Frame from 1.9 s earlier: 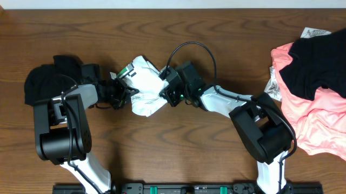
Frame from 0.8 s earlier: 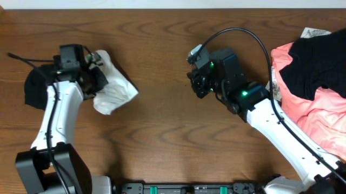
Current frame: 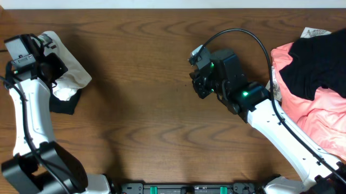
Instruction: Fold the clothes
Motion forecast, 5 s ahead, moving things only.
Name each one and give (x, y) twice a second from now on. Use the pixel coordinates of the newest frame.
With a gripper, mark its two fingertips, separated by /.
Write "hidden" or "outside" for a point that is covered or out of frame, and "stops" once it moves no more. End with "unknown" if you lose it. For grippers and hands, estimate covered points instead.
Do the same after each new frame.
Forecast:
white shirt with green print: (64, 67) (56, 75) (55, 79) (53, 82) (49, 85) (49, 85) (49, 85) (43, 89) (43, 88) (45, 87) (49, 85)
robot's left gripper: (54, 68)/(54, 68) (40, 78)/(40, 77) (39, 83)/(39, 82) (32, 92)/(44, 82) (19, 111)/(36, 90) (26, 83)/(43, 64) (38, 74)/(58, 58) (63, 92)/(83, 79) (63, 91)/(83, 78) (48, 73)/(74, 59) (17, 86)/(38, 64)
robot's right gripper: (191, 75)/(194, 73) (192, 77)/(195, 75) (192, 78)/(195, 75) (192, 78)/(195, 75) (193, 78)/(197, 76) (194, 79)/(198, 76) (196, 86)/(201, 83) (196, 86)/(201, 83) (196, 86)/(201, 82) (190, 90)/(207, 78) (190, 93)/(209, 80)

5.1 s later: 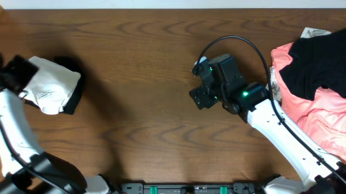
white shirt with green print: (50, 85) (50, 85) (51, 85) (50, 82) (48, 79) (54, 72) (54, 69) (51, 71) stops
robot's left gripper: (8, 91)/(27, 67) (5, 102)/(17, 81) (21, 99)/(30, 81) (22, 83)/(29, 71) (23, 71)/(23, 70) (37, 48)/(38, 48) (30, 65)/(43, 51) (22, 83)/(30, 64) (34, 103)/(41, 80) (39, 100)/(47, 78) (47, 99)/(57, 78)

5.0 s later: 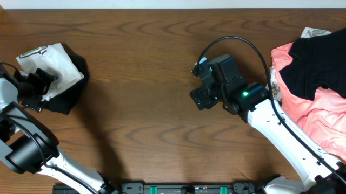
white shirt with green print: (51, 71) (51, 70) (51, 68) (50, 76) (48, 84) (47, 89) stops
folded black garment: (57, 81) (57, 81) (57, 81) (58, 85) (60, 88) (60, 91) stops
robot's left gripper: (47, 99)/(57, 78) (50, 94)/(54, 84) (54, 86)/(54, 86) (45, 93)/(46, 93) (44, 103)/(45, 102) (27, 118)/(44, 102) (12, 111)/(33, 90) outside/(30, 65) (15, 88)/(43, 85) (11, 85)/(40, 82) (30, 71)/(61, 61)
robot's right gripper: (191, 95)/(209, 82) (191, 95)/(209, 82) (191, 95)/(209, 82) (191, 95)/(209, 82) (191, 95)/(209, 82) (191, 95)/(209, 82) (191, 95)/(209, 82) (191, 95)/(210, 82) (191, 95)/(210, 83) (189, 93)/(209, 79) (187, 89)/(204, 78)

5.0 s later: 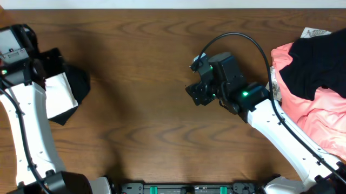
robot's left gripper: (30, 71)/(61, 61) (66, 75)/(92, 64) (76, 74)/(108, 71) (82, 116)/(114, 115) (83, 118)/(115, 117) (83, 118)/(115, 117) (83, 118)/(115, 117) (83, 118)/(115, 117) (83, 118)/(115, 117) (83, 118)/(115, 117) (81, 123)/(113, 122)
robot's right gripper: (187, 89)/(204, 78) (216, 79)/(242, 75) (256, 81)/(288, 83) (253, 110)/(285, 109) (247, 124)/(277, 125) (248, 126)/(278, 126) (250, 118)/(281, 115) (248, 106)/(280, 102) (247, 110)/(278, 106) stops

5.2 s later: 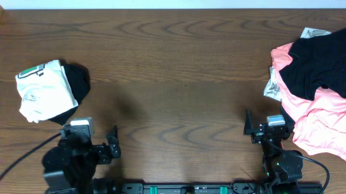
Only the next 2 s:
robot's left gripper: (84, 126)/(116, 125) (88, 114)/(118, 114) (93, 108)/(122, 109) stops

